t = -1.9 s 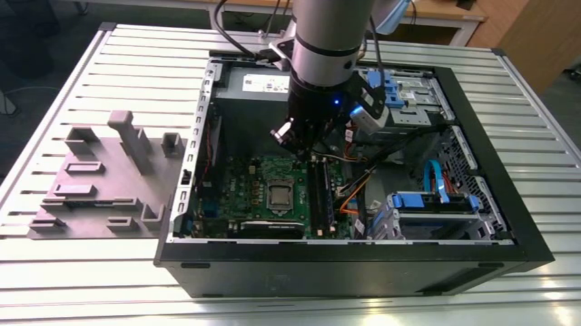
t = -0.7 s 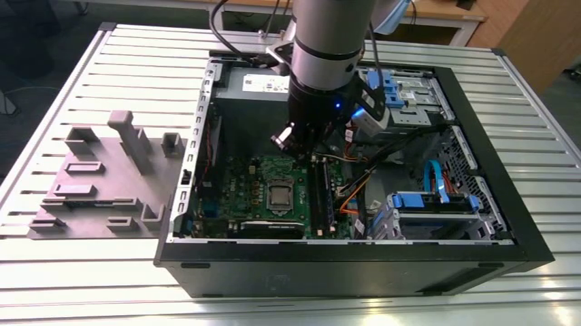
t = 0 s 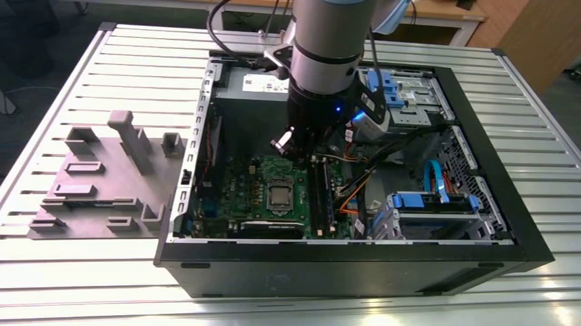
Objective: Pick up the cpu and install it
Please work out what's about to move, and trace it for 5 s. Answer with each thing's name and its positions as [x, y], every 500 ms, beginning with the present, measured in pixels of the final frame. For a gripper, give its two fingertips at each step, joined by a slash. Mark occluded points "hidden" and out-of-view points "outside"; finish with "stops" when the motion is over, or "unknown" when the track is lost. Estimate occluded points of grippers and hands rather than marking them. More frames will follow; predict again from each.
gripper: [305, 169]/[305, 169] [305, 173]/[305, 173] [304, 176]/[304, 177] [304, 178]/[304, 178] [302, 179]/[302, 179] [300, 180]/[300, 180] [300, 181]/[300, 181] [300, 182]/[300, 183] [300, 186]/[300, 186] [300, 190]/[300, 190] [300, 193]/[300, 193]

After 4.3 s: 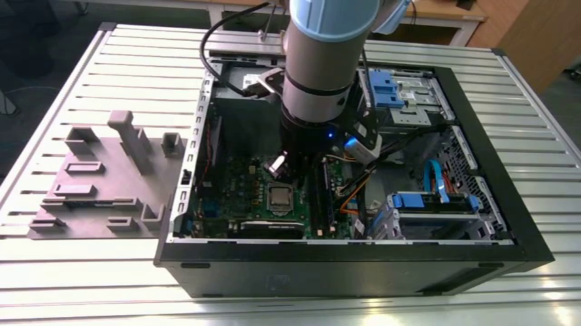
gripper: [300, 189]/[300, 189] [300, 192]/[300, 192] [300, 194]/[300, 194] [300, 195]/[300, 195] [300, 196]/[300, 196] [300, 196]/[299, 196] [299, 196]/[299, 196] [298, 197]/[298, 197] [298, 199]/[298, 199] [298, 202]/[298, 202] [299, 204]/[299, 204]

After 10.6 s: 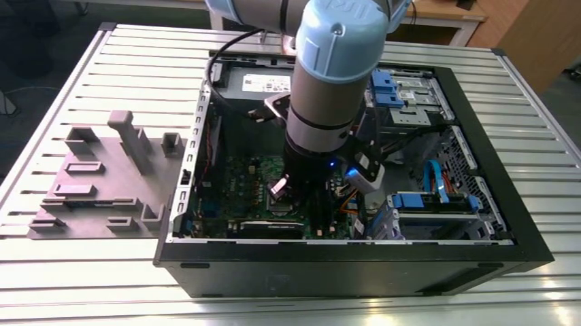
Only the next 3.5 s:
gripper: [303, 208]/[303, 208] [304, 204]/[304, 204] [305, 200]/[305, 200] [304, 199]/[304, 200] [299, 199]/[299, 199] [291, 198]/[291, 198] [291, 194]/[291, 194] [292, 190]/[292, 190]

